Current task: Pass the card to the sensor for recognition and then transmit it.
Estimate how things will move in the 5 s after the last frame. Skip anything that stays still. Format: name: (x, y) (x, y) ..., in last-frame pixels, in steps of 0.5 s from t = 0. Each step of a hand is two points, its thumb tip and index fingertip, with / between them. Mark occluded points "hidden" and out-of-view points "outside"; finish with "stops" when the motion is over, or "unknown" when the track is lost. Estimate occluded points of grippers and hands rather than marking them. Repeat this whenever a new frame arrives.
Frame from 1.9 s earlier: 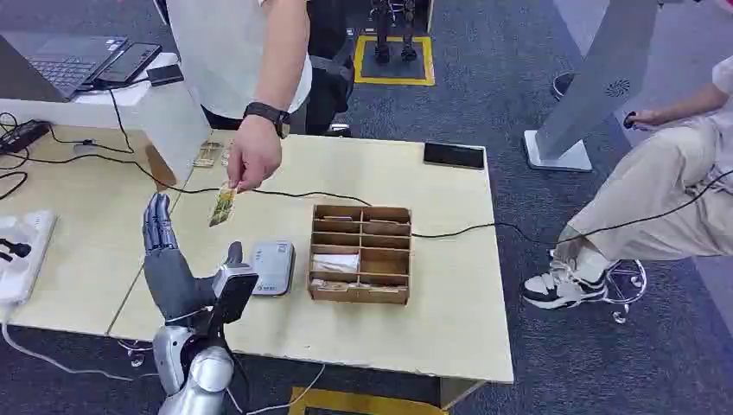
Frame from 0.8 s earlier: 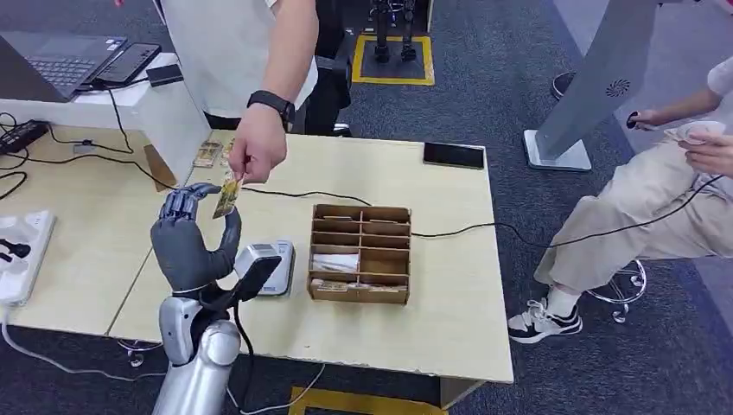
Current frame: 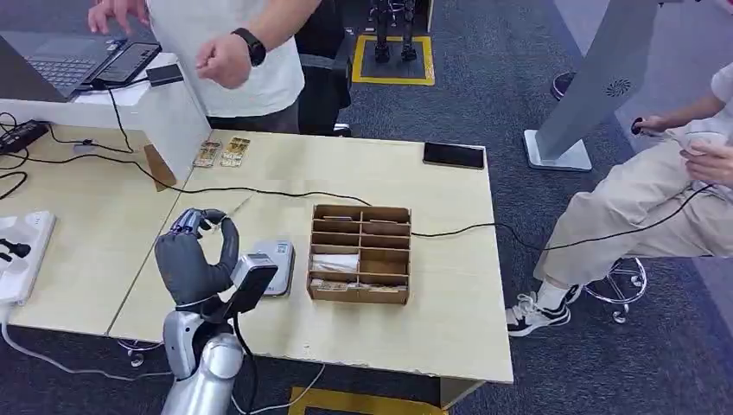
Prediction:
gold patterned card: (234, 212) (238, 226) (235, 238) (209, 247) (148, 250) (177, 253) (195, 255) hidden hidden hidden hidden
robot hand: (227, 220)/(221, 216) (229, 233)/(223, 228) (229, 245)/(225, 240) (207, 250)/(204, 244) (152, 244)/(150, 238) (182, 249)/(180, 243) (209, 258)/(207, 251) (232, 272)/(229, 264) (227, 277)/(225, 270) (209, 279)/(206, 273) (213, 289)/(210, 281)
standing person's right hand (with watch): (198, 64)/(200, 75) (137, 38)/(147, 55) (136, 47)/(144, 62) (135, 53)/(142, 66) (134, 54)/(141, 66) (133, 55)/(141, 67) (133, 56)/(141, 68) (135, 56)/(143, 68) (136, 56)/(143, 68) (187, 126)/(199, 134) (225, 183)/(239, 195)
seated person's right hand (white controller): (694, 144)/(681, 154) (703, 148)/(693, 159) (705, 170)/(691, 182) (699, 185)/(685, 197) (681, 189)/(670, 202) (667, 188)/(658, 201) (657, 190)/(649, 202) (654, 195)/(646, 207) (657, 210)/(650, 221) (659, 228)/(654, 238) (656, 234)/(651, 243)

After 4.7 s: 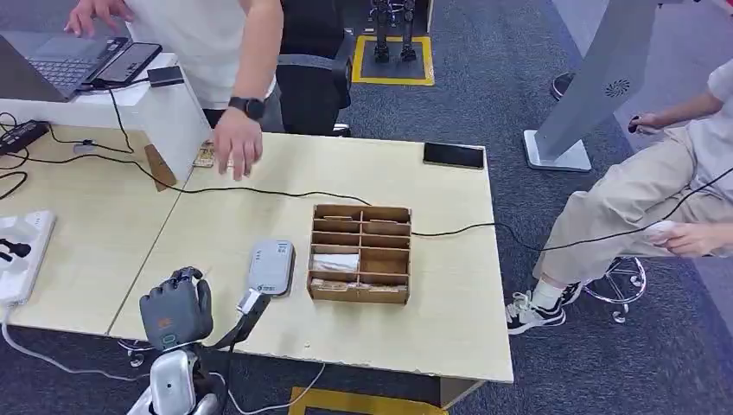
gold patterned card: hidden hidden hidden hidden (216, 283) (209, 268) (221, 271) (239, 278) (254, 288) (253, 271) (249, 246)
robot hand: (203, 281)/(199, 274) (220, 294)/(216, 286) (236, 307)/(234, 299) (245, 312)/(243, 304) (223, 287)/(220, 281) (212, 269)/(209, 263) (227, 271)/(224, 264) (248, 276)/(244, 269) (263, 287)/(260, 280) (259, 270)/(255, 263) (250, 247)/(245, 239)
standing person's right hand (with watch): (221, 172)/(237, 179) (228, 190)/(241, 205) (236, 208)/(244, 231) (241, 221)/(247, 250) (238, 213)/(243, 239) (225, 194)/(247, 220) (230, 198)/(251, 227) (241, 210)/(254, 241) (244, 212)/(255, 242) (242, 212)/(260, 238) (239, 212)/(265, 232)
standing person's left hand: (131, 17)/(116, 29) (135, 23)/(121, 34) (140, 29)/(126, 38) (145, 33)/(130, 43) (148, 32)/(135, 43) (142, 25)/(126, 38) (141, 19)/(125, 32) (143, 14)/(127, 26) (144, 12)/(129, 24) (144, 10)/(128, 21) (144, 9)/(127, 16)
seated person's right hand (white controller): (659, 235)/(654, 243) (655, 234)/(649, 242) (651, 233)/(644, 241) (650, 228)/(642, 237) (658, 208)/(651, 216) (626, 188)/(618, 196) (615, 188)/(608, 196) (613, 193)/(606, 202) (605, 196)/(602, 205) (607, 168)/(600, 176) (613, 132)/(597, 140)

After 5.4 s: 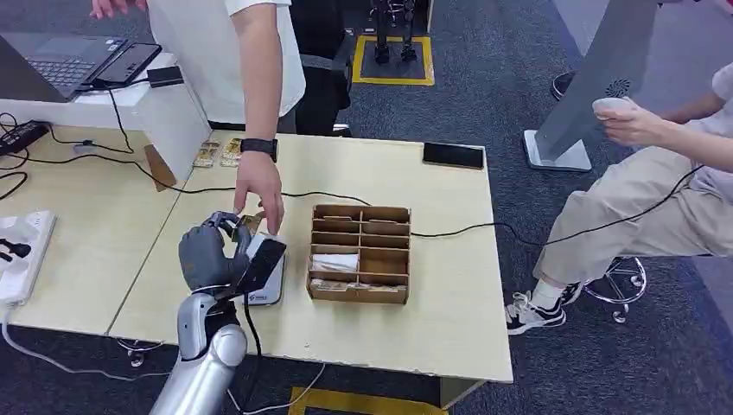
gold patterned card: (246, 227) (238, 185) (266, 154) (255, 139) (249, 132) (247, 132) (245, 134) stops
robot hand: (243, 228)/(237, 220) (236, 188)/(230, 178) (258, 195)/(190, 146) (249, 255)/(180, 196) (235, 294)/(172, 228) (258, 296)/(203, 232) (308, 284)/(258, 226) (299, 279)/(251, 219) (309, 292)/(285, 235) (319, 306)/(319, 250) (320, 312)/(334, 258)
standing person's right hand (with watch): (237, 212)/(269, 228) (243, 175)/(252, 185) (258, 149)/(266, 159) (252, 136)/(261, 144) (249, 129)/(257, 136) (247, 129)/(256, 135) stops
standing person's left hand: (144, 8)/(126, 13) (150, 28)/(133, 40) (155, 34)/(140, 46) (151, 33)/(132, 46) (154, 33)/(135, 47) (153, 34)/(136, 47) (148, 33)/(132, 47) (150, 32)/(134, 46) (151, 31)/(136, 45) (152, 30)/(139, 45) (143, 28)/(128, 45)
seated person's right hand (white controller): (617, 103)/(596, 111) (646, 83)/(609, 94) (710, 73)/(700, 93) outside outside outside (696, 114)/(675, 126) (683, 119)/(669, 134) (673, 124)/(657, 136) (663, 129)/(645, 138) (654, 133)/(636, 141)

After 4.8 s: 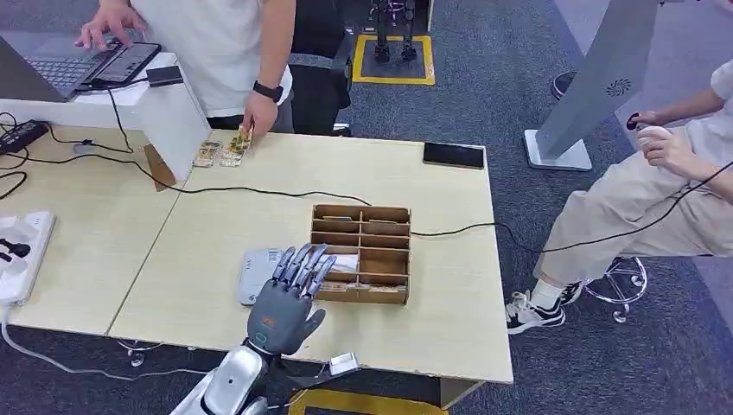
gold patterned card: (243, 138) (242, 139) (238, 140) (234, 144) (230, 152) (227, 152) (224, 152) stops
robot hand: (322, 311)/(334, 258) (318, 314)/(334, 259) (317, 316)/(334, 261) (315, 319)/(332, 264) (317, 318)/(336, 261) (324, 317)/(338, 259) (332, 312)/(344, 255) (334, 303)/(346, 244) (335, 299)/(346, 241) (336, 295)/(346, 245) (341, 290)/(346, 267)
standing person's right hand (with watch): (244, 131)/(252, 138) (243, 131)/(251, 139) (239, 131)/(247, 141) (237, 131)/(242, 147) (235, 130)/(238, 142) (220, 152)/(229, 167) (215, 153)/(224, 169) (208, 152)/(220, 167) (202, 154)/(217, 167) stops
standing person's left hand: (143, 29)/(128, 45) (143, 28)/(127, 46) (149, 33)/(133, 49) (126, 34)/(103, 54) (118, 34)/(89, 49) (138, 32)/(116, 40) (140, 36)/(110, 41) (141, 39)/(122, 43) (142, 39)/(122, 48) (145, 39)/(120, 52) (153, 36)/(132, 47)
seated person's right hand (white controller): (657, 131)/(639, 139) (649, 135)/(632, 144) (645, 139)/(628, 147) (643, 136)/(626, 146) (639, 134)/(622, 142) (628, 131)/(612, 139) (618, 123)/(602, 131) (611, 121)/(595, 129) (610, 122)/(595, 130) (612, 124)/(597, 132) (614, 132)/(599, 139)

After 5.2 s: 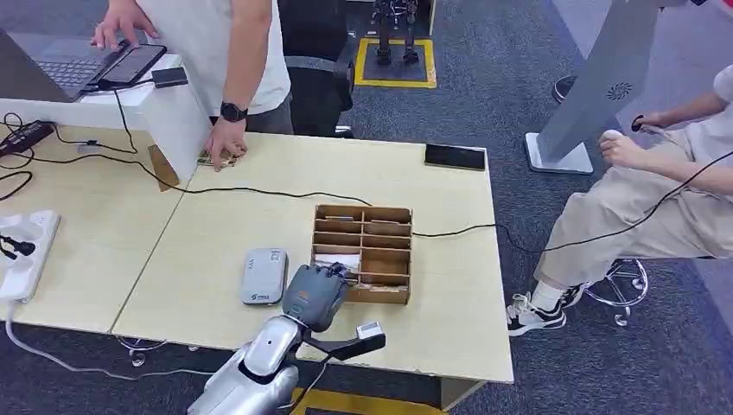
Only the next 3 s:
gold patterned card: (345, 284) (345, 284) (329, 246) (301, 218) (276, 174) (267, 171) (276, 172)
robot hand: (342, 288)/(346, 276) (342, 287)/(346, 276) (322, 249)/(321, 238) (291, 220)/(284, 209) (268, 176)/(257, 165) (266, 178)/(248, 161) (277, 183)/(235, 151)
standing person's right hand (with watch): (204, 155)/(218, 171) (202, 157)/(218, 169) (197, 155)/(216, 167) (200, 157)/(218, 169) (255, 146)/(277, 163) (282, 162)/(283, 176) (287, 159)/(289, 166)
standing person's left hand: (157, 36)/(136, 45) (160, 40)/(148, 49) (159, 38)/(143, 48) (153, 29)/(133, 44) (150, 19)/(128, 30) (149, 22)/(128, 34) (150, 33)/(131, 47)
seated person's right hand (white controller): (615, 135)/(600, 142) (637, 108)/(615, 111) (693, 70)/(659, 75) (661, 52)/(626, 58) (617, 56)/(586, 69) (618, 63)/(586, 76) (669, 58)/(631, 70)

